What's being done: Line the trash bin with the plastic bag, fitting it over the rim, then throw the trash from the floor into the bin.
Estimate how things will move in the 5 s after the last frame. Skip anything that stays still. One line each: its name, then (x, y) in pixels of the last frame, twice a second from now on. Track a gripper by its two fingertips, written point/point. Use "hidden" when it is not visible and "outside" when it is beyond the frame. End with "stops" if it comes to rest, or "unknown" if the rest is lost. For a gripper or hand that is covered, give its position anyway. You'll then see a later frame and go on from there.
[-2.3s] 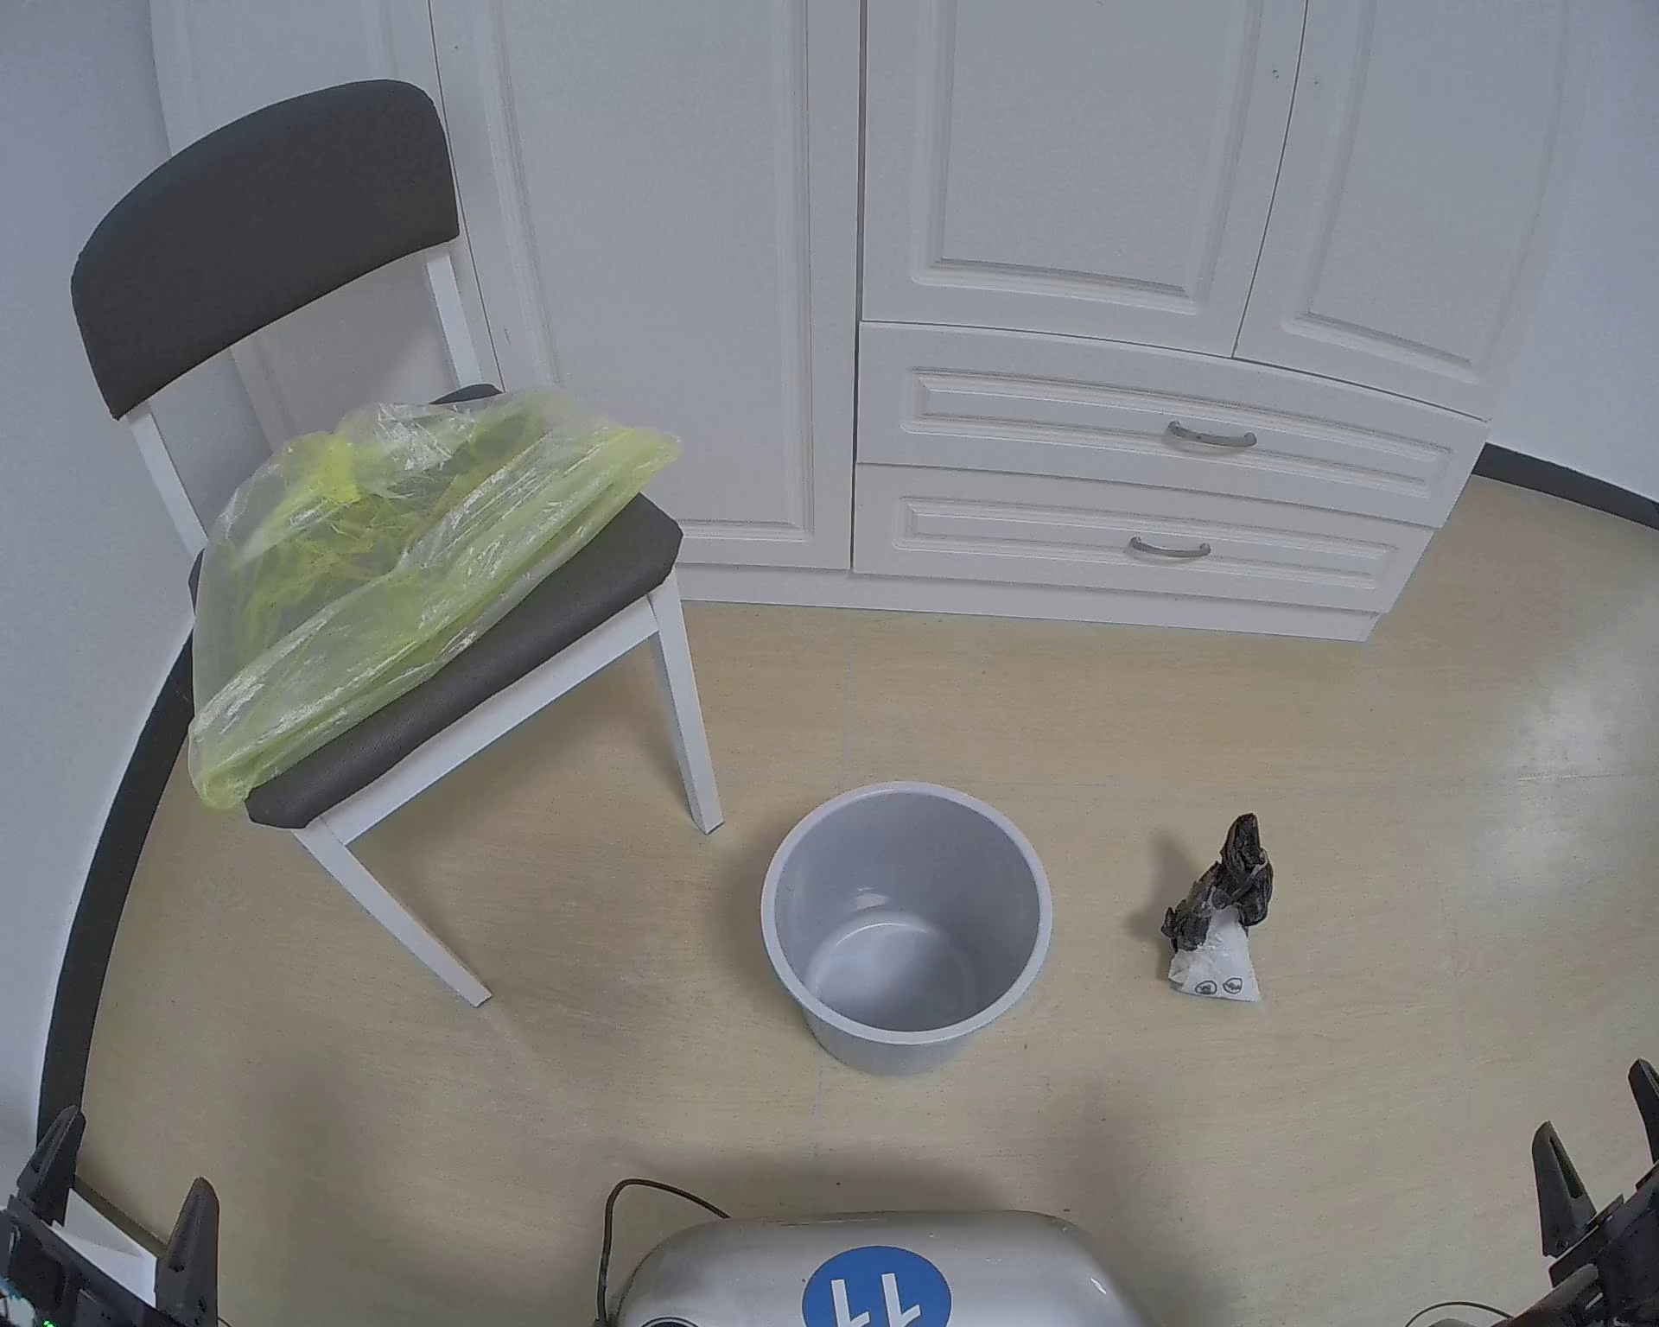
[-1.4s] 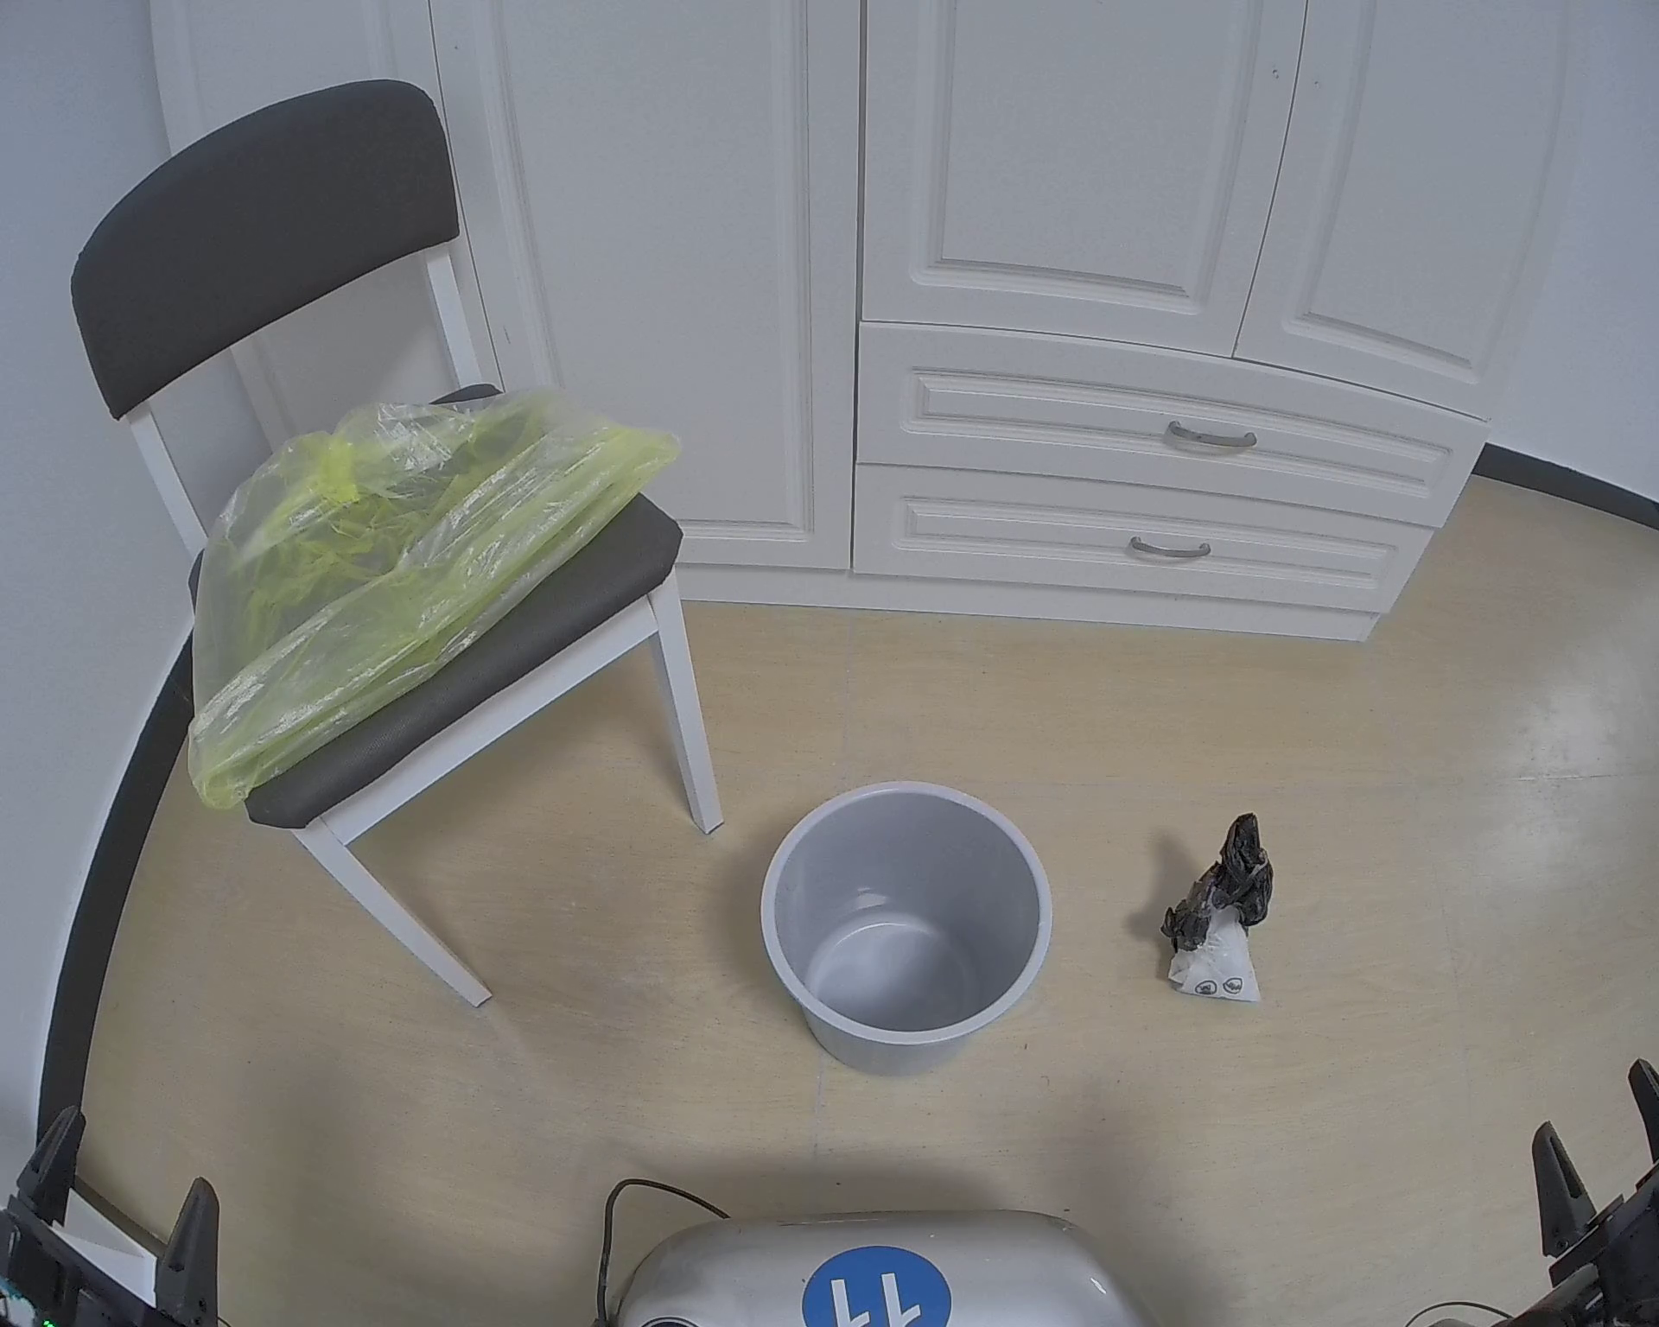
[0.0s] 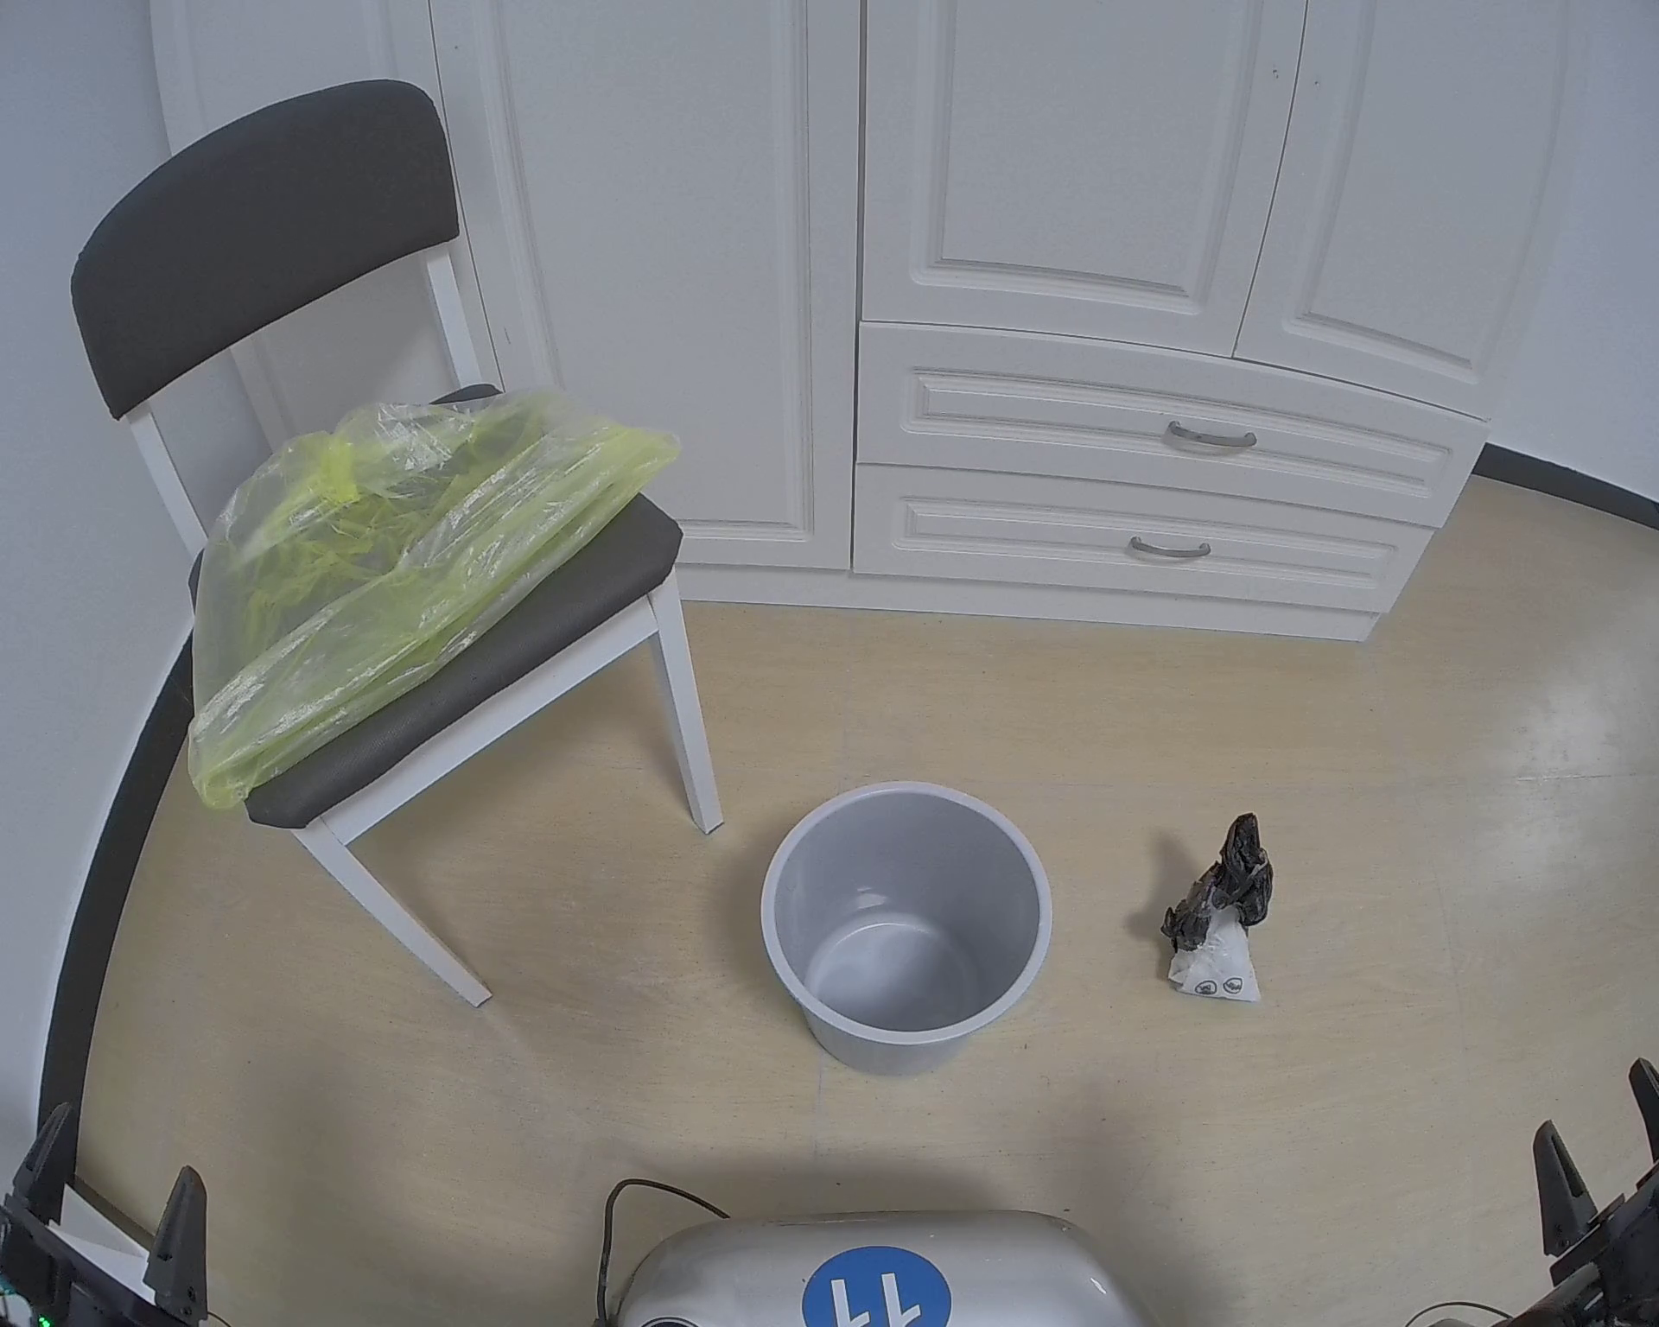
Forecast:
yellow plastic bag: (397, 565) (397, 565) (397, 565) (397, 565) (397, 565) (397, 565) (397, 565) (397, 565) (401, 555) (414, 513) (412, 517)
robot's left gripper: (73, 1112)/(189, 1170) (73, 1107)/(198, 1177) (74, 1105)/(200, 1179) outside/(62, 1064) (39, 852)/(156, 902) (81, 773)/(214, 845) (170, 705)/(296, 777) (176, 704)/(287, 771) (198, 658)/(306, 718) (193, 566)/(303, 619) (194, 588)/(303, 646)
robot's right gripper: (1547, 1127)/(1634, 1068) (1544, 1131)/(1632, 1070) (1546, 1128)/(1634, 1066) (1623, 1038)/outside (1591, 848)/outside (1574, 734)/(1644, 693) (1549, 749)/(1621, 704) stops

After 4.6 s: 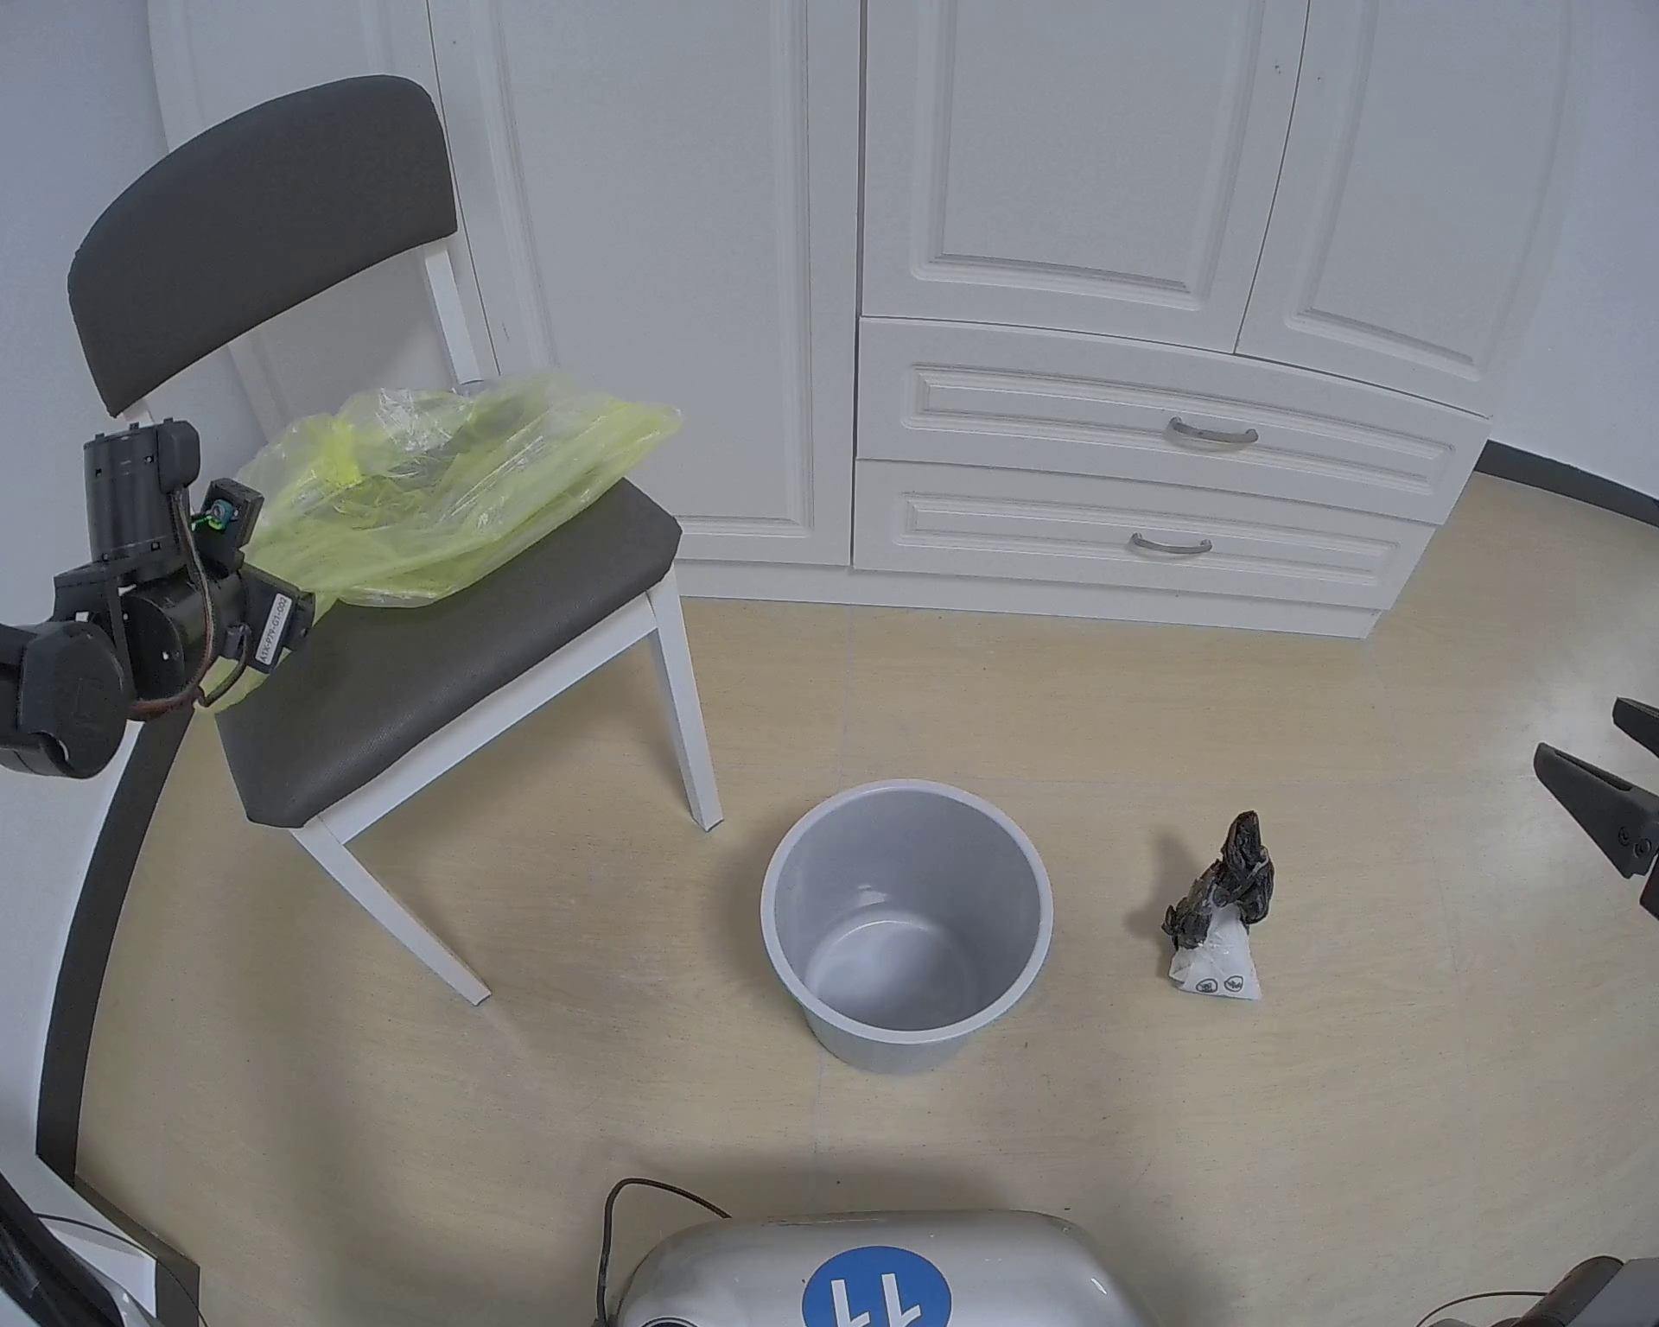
yellow plastic bag: (417, 503) (411, 521) (413, 528) (423, 524) (423, 524) (419, 522) (426, 525) (459, 553) (538, 537) (630, 516) (721, 537)
robot's left gripper: (189, 545)/(300, 597) (198, 596)/(306, 654) (220, 538)/(330, 592) (260, 544)/(364, 611) (252, 536)/(353, 603) (288, 550)/(306, 561) (296, 531)/(302, 534) (341, 513)/(347, 516) (421, 432)/(429, 432) (572, 306)/(581, 304) (595, 276)/(604, 273)
robot's right gripper: (1545, 754)/(1618, 710) (1550, 751)/(1622, 708) (1552, 748)/(1624, 706) (1554, 749)/(1626, 706) (1555, 747)/(1627, 704) (1557, 744)/(1628, 701) (1571, 677)/(1636, 652) (1491, 698)/(1570, 672) (1362, 751)/(1472, 711) (1260, 826)/(1379, 790) (1086, 890)/(1217, 869)

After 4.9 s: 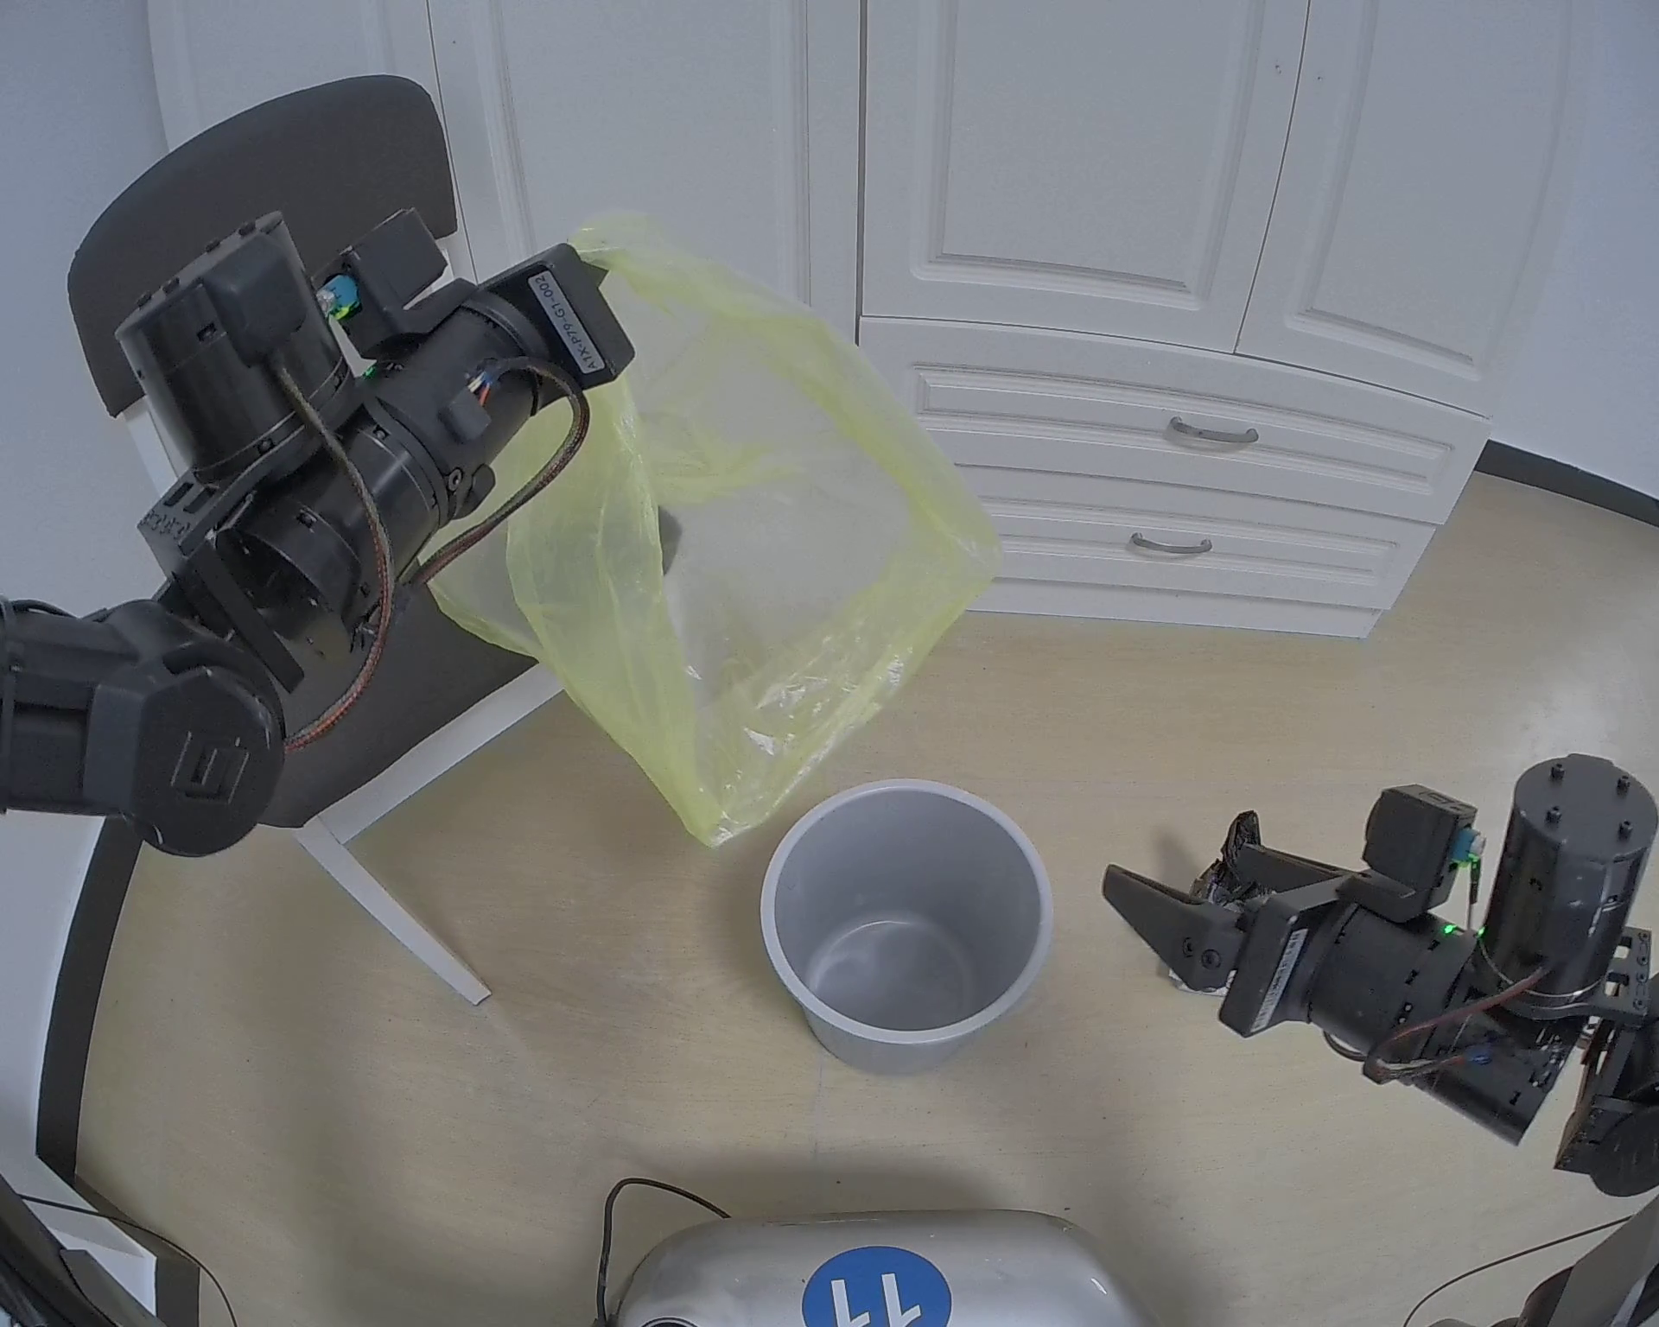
yellow plastic bag: (716, 526) (741, 581) (721, 617) (754, 650) (788, 684) (802, 658) (806, 604) (810, 591) (777, 578) (770, 584) (764, 590)
robot's left gripper: (592, 257)/(601, 254) (585, 321)/(594, 317) (610, 301)/(619, 298) (685, 326)/(696, 323) (673, 271)/(683, 267) (663, 272)/(673, 267) (636, 254)/(646, 249) (600, 207)/(611, 201) (609, 175)/(619, 168) (627, 175)/(638, 167) (634, 173)/(645, 166)
robot's right gripper: (1115, 877)/(1244, 856) (1016, 923)/(1147, 908) (949, 936)/(1073, 936) (902, 986)/(1027, 987) (891, 1033)/(1017, 1026) (975, 951)/(1091, 956) (1085, 793)/(1175, 834) (1058, 816)/(1114, 884) (1049, 848)/(1109, 912) (1042, 856)/(1104, 916) (1027, 867)/(1092, 926)

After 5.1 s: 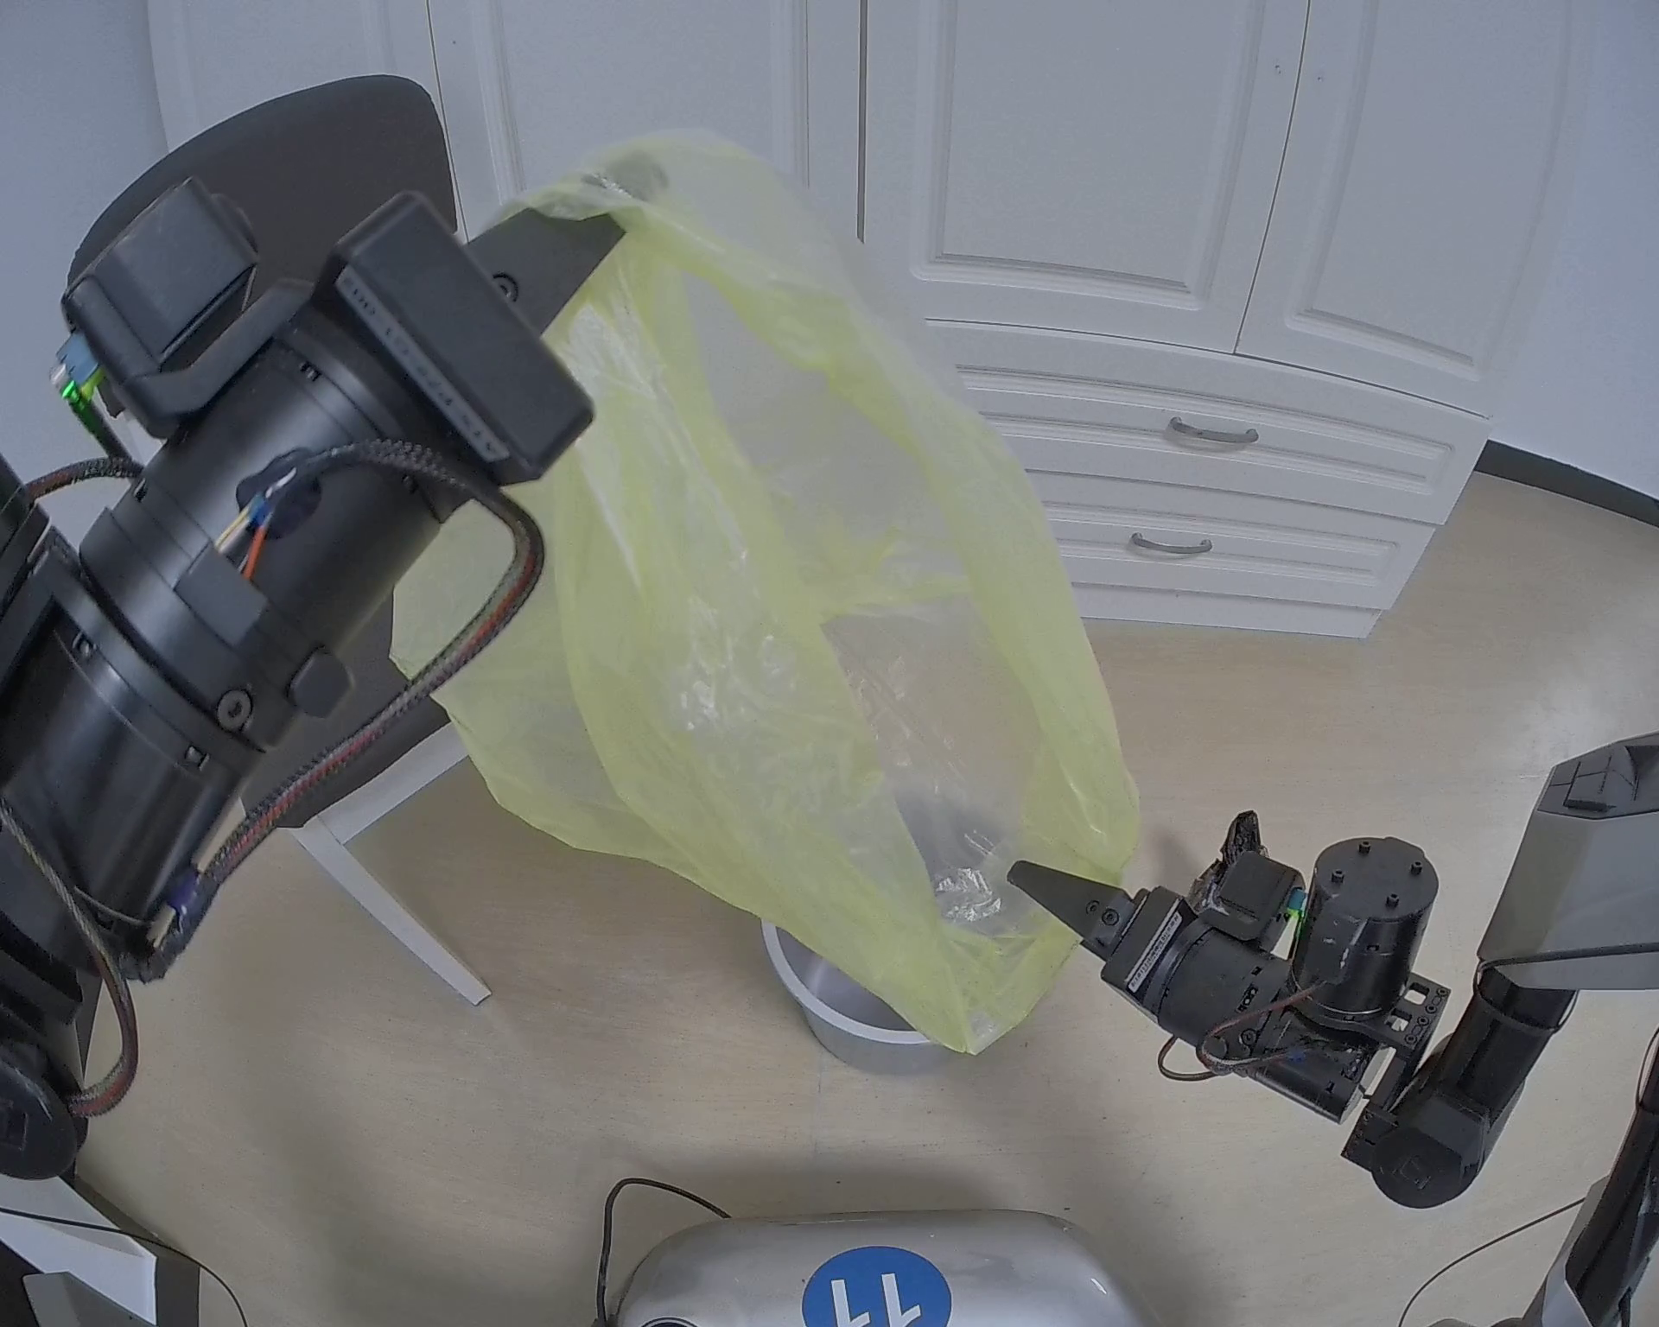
yellow plastic bag: (762, 591) (758, 602) (762, 614) (788, 625) (936, 700) (975, 723) (986, 773) (990, 792) (977, 820) (963, 825) (960, 834)
robot's left gripper: (639, 173)/(650, 166) (655, 176)/(667, 169) (665, 184)/(677, 177) (687, 231)/(699, 225) (750, 497)/(762, 499) (741, 613)/(752, 616) (709, 633)/(719, 636) (691, 679)/(700, 683) (653, 687)/(662, 691) (623, 691)/(630, 695) (606, 694)/(614, 698)
robot's right gripper: (1019, 874)/(1085, 931) (994, 907)/(1064, 959) (1011, 920)/(1048, 946) (1049, 911)/(1053, 913) (1146, 778)/(1150, 780) (1199, 722)/(1205, 722) (1244, 799)/(1251, 797) (1286, 804)/(1293, 801) (1308, 847)/(1314, 842) (1339, 867)/(1345, 863) (1350, 886)/(1356, 881)

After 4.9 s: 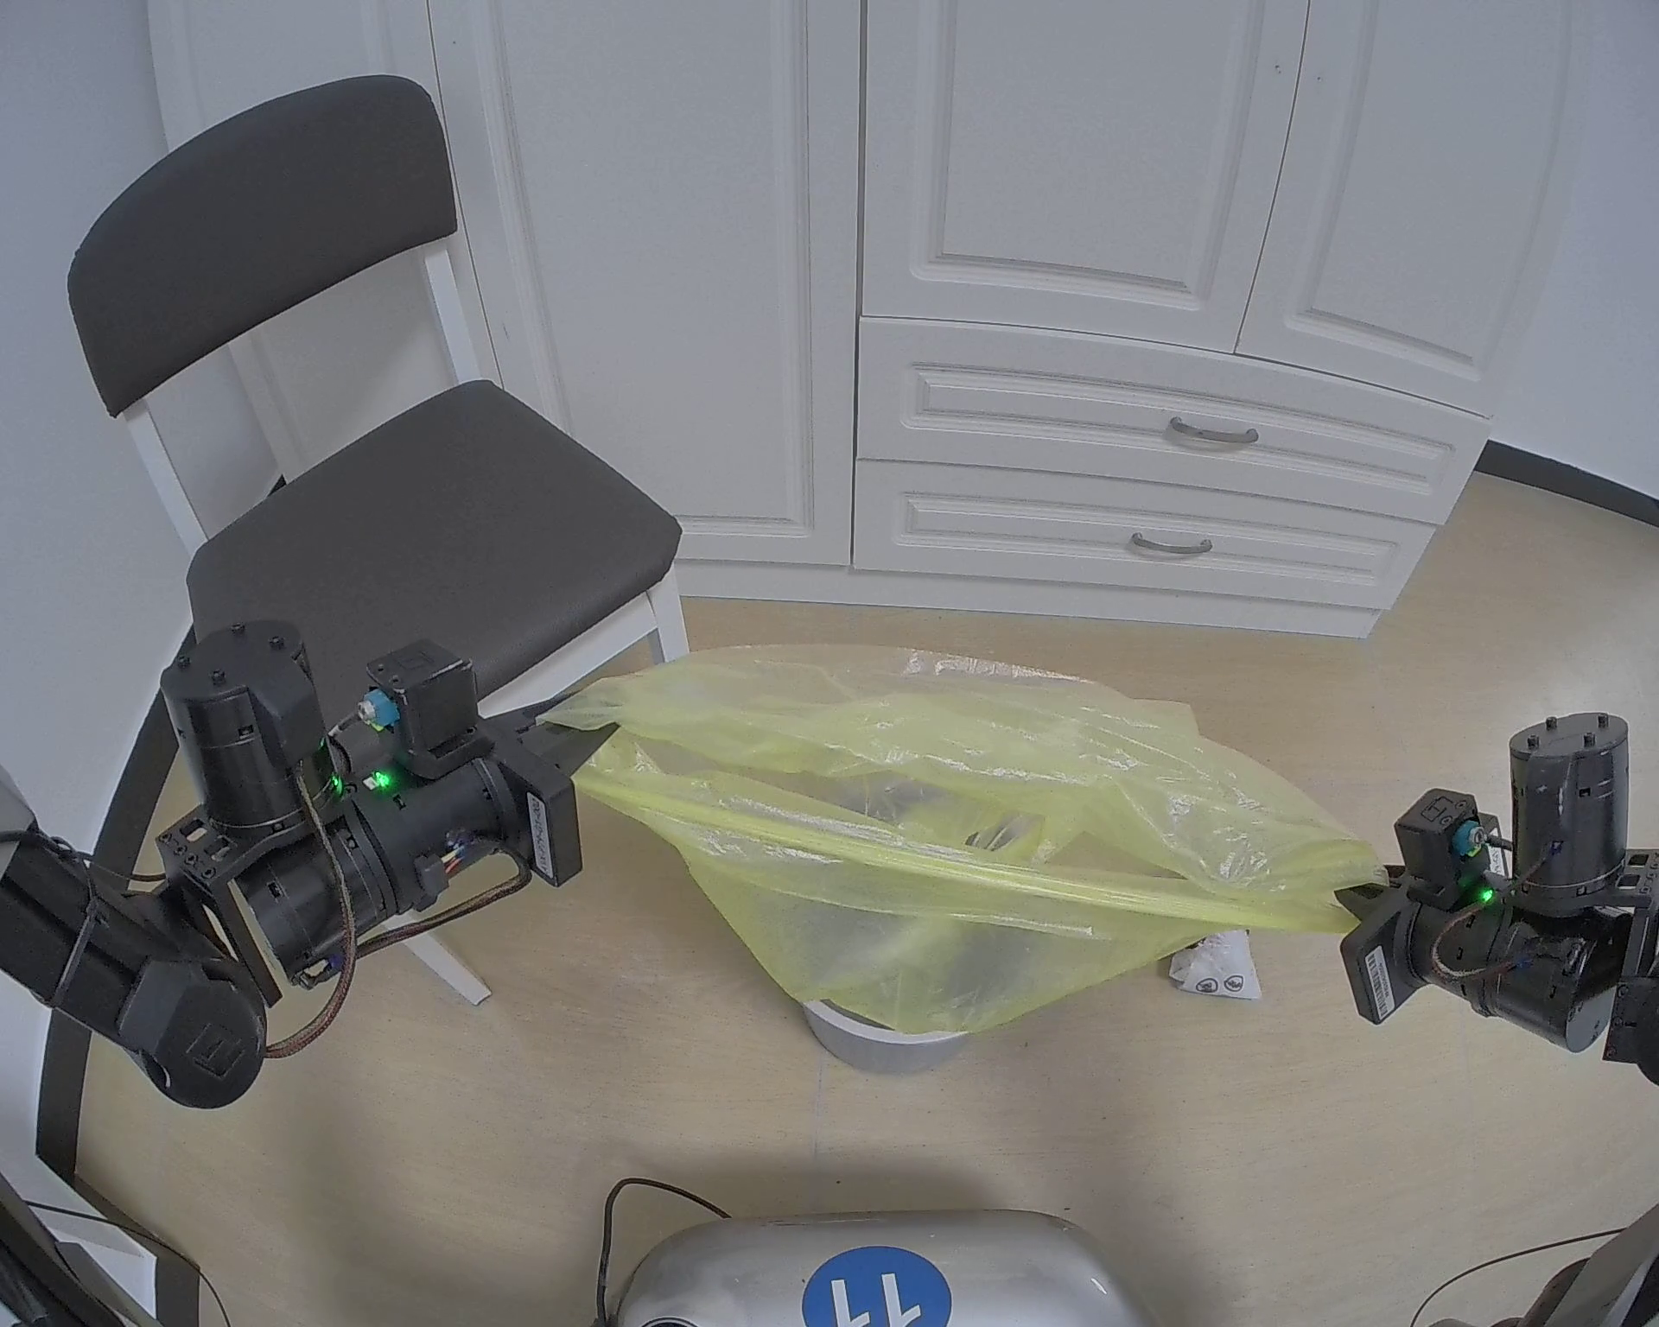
yellow plastic bag: (959, 827) (962, 866) (963, 874) (964, 884) (970, 892) (982, 853) (1010, 828) (1037, 803) (1006, 788) (974, 773) (966, 776)
robot's left gripper: (607, 694)/(615, 698) (600, 714)/(607, 719) (586, 719)/(593, 723) (592, 723)/(600, 728) (589, 723)/(596, 728) (644, 689)/(652, 693) (741, 674)/(749, 678) (856, 684)/(866, 688) (690, 632)/(699, 636) (617, 630)/(625, 633) (617, 618)/(624, 621)
robot's right gripper: (1347, 882)/(1353, 877) (1370, 899)/(1375, 894) (1380, 895)/(1385, 890) (1384, 890)/(1390, 885) (1393, 888)/(1399, 883) (1371, 853)/(1377, 848) (1307, 803)/(1313, 799) (1235, 735)/(1242, 732) (1304, 753)/(1311, 750) (1336, 783)/(1343, 780) (1304, 743)/(1310, 739)

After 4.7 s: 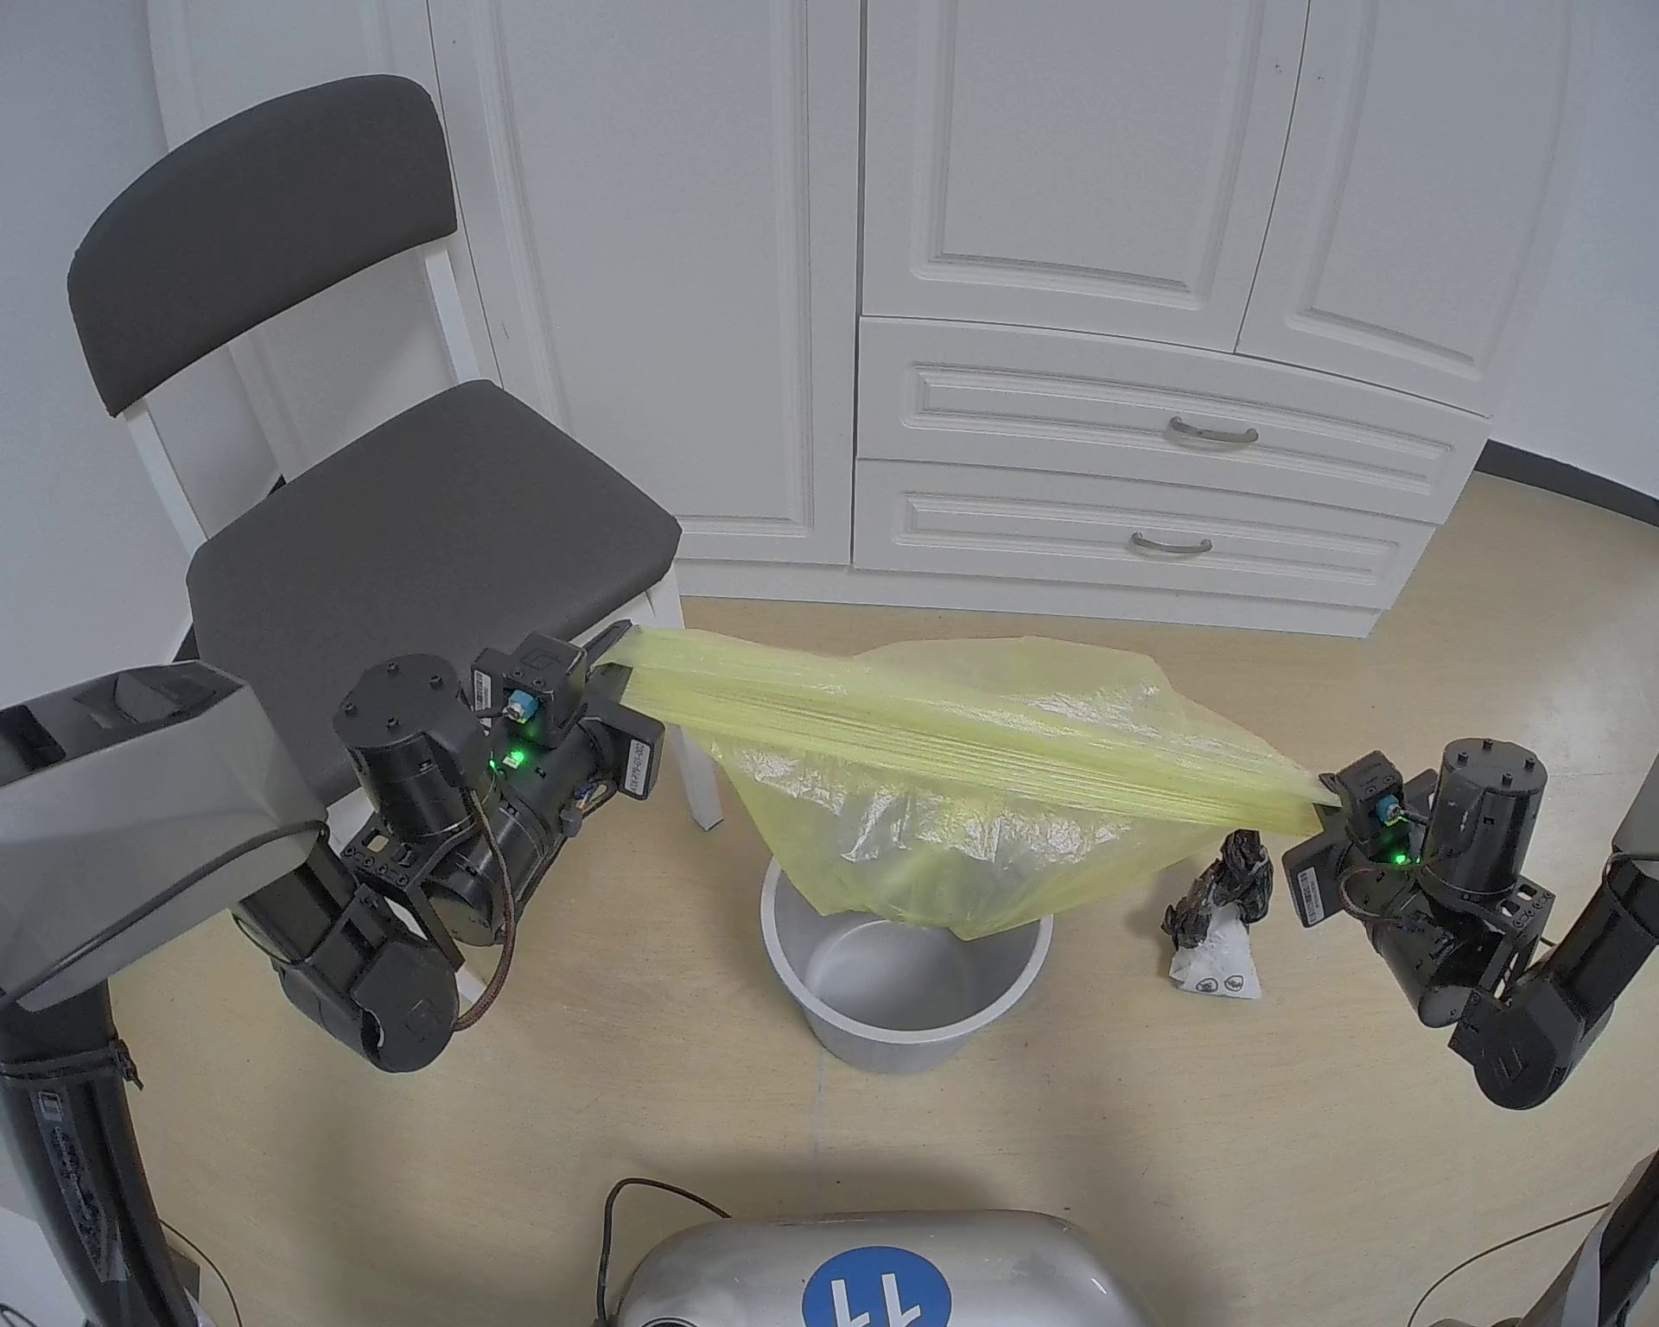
yellow plastic bag: (962, 767) (968, 781) (975, 796) (982, 806) (967, 835) (948, 859) (932, 881) (923, 890) (920, 893) (929, 891) (952, 890)
robot's left gripper: (610, 626)/(618, 629) (636, 620)/(644, 623) (708, 607)/(715, 610) (885, 635)/(894, 637) (927, 670)/(936, 673) (935, 697)/(943, 700) (938, 726)/(946, 729) (938, 735)/(946, 737) (942, 738)/(950, 740) (965, 734)/(972, 736) (993, 728)/(1000, 729)
robot's right gripper: (1328, 785)/(1334, 781) (1269, 777)/(1275, 772) (1244, 788)/(1250, 783) (1132, 768)/(1138, 765) (1073, 789)/(1079, 787) (1045, 823)/(1051, 820) (1011, 848)/(1016, 846) (957, 885)/(962, 885) (967, 892)/(972, 892) (1040, 866)/(1045, 865) (1116, 834)/(1120, 834)

